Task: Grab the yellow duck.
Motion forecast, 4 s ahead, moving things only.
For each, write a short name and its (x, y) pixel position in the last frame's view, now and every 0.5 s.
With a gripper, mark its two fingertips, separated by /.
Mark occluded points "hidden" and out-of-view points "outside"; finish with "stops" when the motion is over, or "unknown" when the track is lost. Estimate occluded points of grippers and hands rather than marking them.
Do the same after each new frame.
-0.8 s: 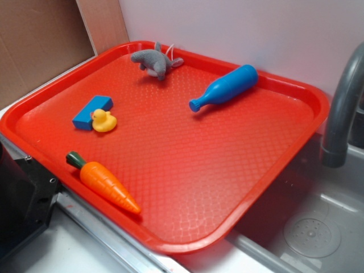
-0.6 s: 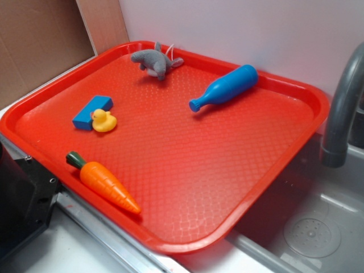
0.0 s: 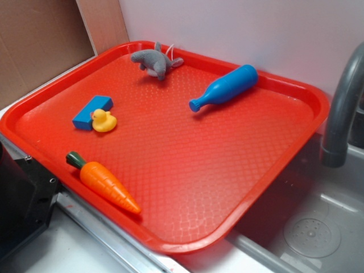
yellow rubber duck: (104, 121) (104, 121) (104, 121) (104, 121) (104, 121) (103, 121) (100, 121) (98, 122) (81, 60)
robot's right gripper: outside (18, 14)/outside (48, 48)/(96, 23) (70, 81)/(111, 60) (85, 114)/(125, 95) (85, 128)/(124, 111) (87, 130)/(121, 114) (90, 130)/(117, 118) (73, 72)/(107, 66)

